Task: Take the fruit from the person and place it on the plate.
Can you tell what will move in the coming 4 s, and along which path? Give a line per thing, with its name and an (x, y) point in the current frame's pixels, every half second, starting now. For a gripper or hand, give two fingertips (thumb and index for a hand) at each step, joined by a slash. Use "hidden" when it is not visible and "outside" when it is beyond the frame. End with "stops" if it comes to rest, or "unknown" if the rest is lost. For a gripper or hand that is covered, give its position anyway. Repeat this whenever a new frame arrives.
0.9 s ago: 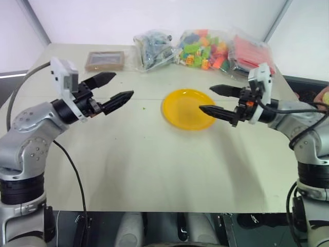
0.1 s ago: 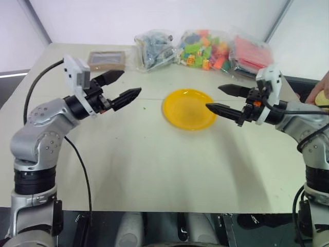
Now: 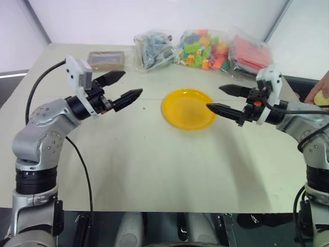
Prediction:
yellow-green pear: (322, 100) (247, 65) (172, 31) (127, 11) (124, 11) (120, 10) (118, 10) (156, 51) (180, 80)
left gripper: (126, 72)/(143, 89) (123, 68)/(142, 84) (121, 65)/(140, 79) (114, 49)/(135, 57) (112, 36)/(133, 40) (110, 23)/(132, 22) (109, 15)/(131, 11) (151, 54)/(164, 59) (176, 81)/(185, 89)
right gripper: (218, 87)/(206, 105) (223, 87)/(210, 105) (228, 87)/(213, 104) (227, 78)/(213, 95) (225, 73)/(210, 90) (222, 69)/(208, 86) (220, 67)/(205, 84) (221, 81)/(205, 99) (230, 92)/(211, 111)
human hand: (316, 107)/(304, 104) (240, 66)/(229, 66) (164, 25)/(154, 28) (119, 3)/(110, 6) (116, 2)/(106, 5) (112, 2)/(103, 3) outside (298, 109)/(279, 100) (307, 117)/(286, 106)

